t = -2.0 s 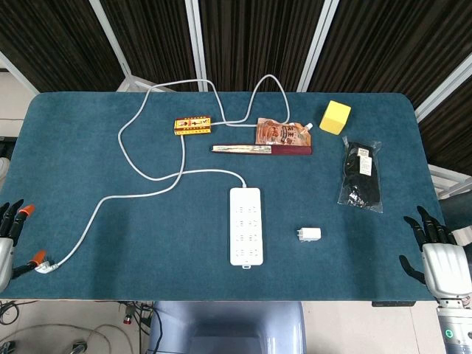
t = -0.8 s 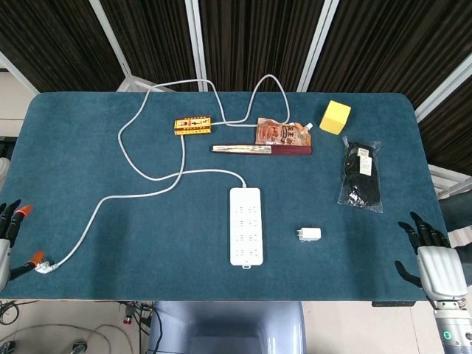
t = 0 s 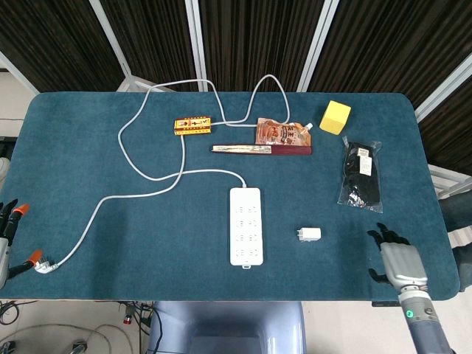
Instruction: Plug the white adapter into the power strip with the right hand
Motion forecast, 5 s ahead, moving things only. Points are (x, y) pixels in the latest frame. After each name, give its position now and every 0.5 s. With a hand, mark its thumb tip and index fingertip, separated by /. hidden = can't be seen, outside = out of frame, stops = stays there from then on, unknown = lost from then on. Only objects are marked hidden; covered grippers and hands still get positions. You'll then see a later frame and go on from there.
white adapter: (309, 234) (309, 234) (309, 234) (309, 234) (309, 234) (306, 234) (299, 234) stops
right robot hand: (369, 270)/(368, 232) (343, 268)/(339, 233) (335, 267)/(332, 231) (330, 267)/(327, 231) (327, 266)/(323, 231) (323, 266)/(318, 231) (317, 267)/(311, 233) (314, 261)/(308, 224) (311, 250)/(307, 209) (301, 246)/(299, 215) (299, 246)/(297, 224)

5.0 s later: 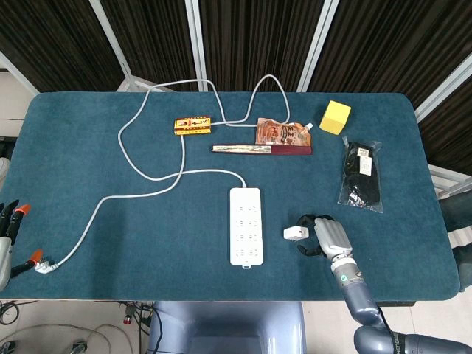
white adapter: (296, 233) (296, 233) (295, 233) (294, 233) (290, 227) (279, 218) (264, 218) (256, 218) stops
right robot hand: (299, 246)/(297, 224) (297, 241)/(297, 224) (295, 238)/(295, 223) (293, 239)/(294, 225) (290, 233)/(290, 219) (280, 225)/(278, 209) (265, 224)/(263, 209) (257, 225)/(255, 210) stops

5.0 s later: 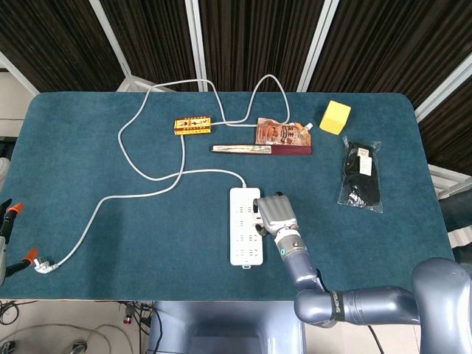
right robot hand: (257, 226)/(255, 211) (257, 226)/(255, 212) (254, 227)/(251, 212) (252, 228)/(250, 212) (251, 228)/(248, 212) (251, 229)/(247, 212) (254, 235)/(248, 215) (259, 240)/(248, 206) (272, 236)/(260, 193) (279, 253)/(265, 215) (272, 257)/(259, 222)

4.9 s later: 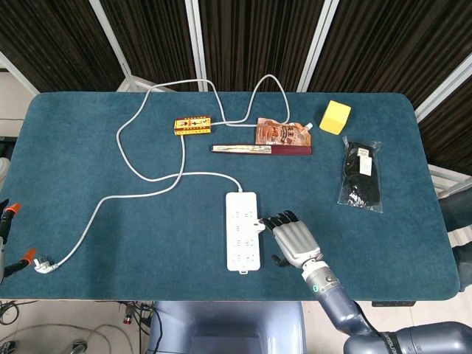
right robot hand: (273, 257)/(260, 221) (269, 258)/(256, 226) (265, 256)/(253, 225) (263, 255)/(251, 226) (261, 254)/(251, 227) (257, 254)/(248, 228) (254, 253)/(245, 227) (254, 252)/(245, 227) (270, 230)/(264, 196) (323, 240)/(325, 200) (365, 258)/(367, 219)

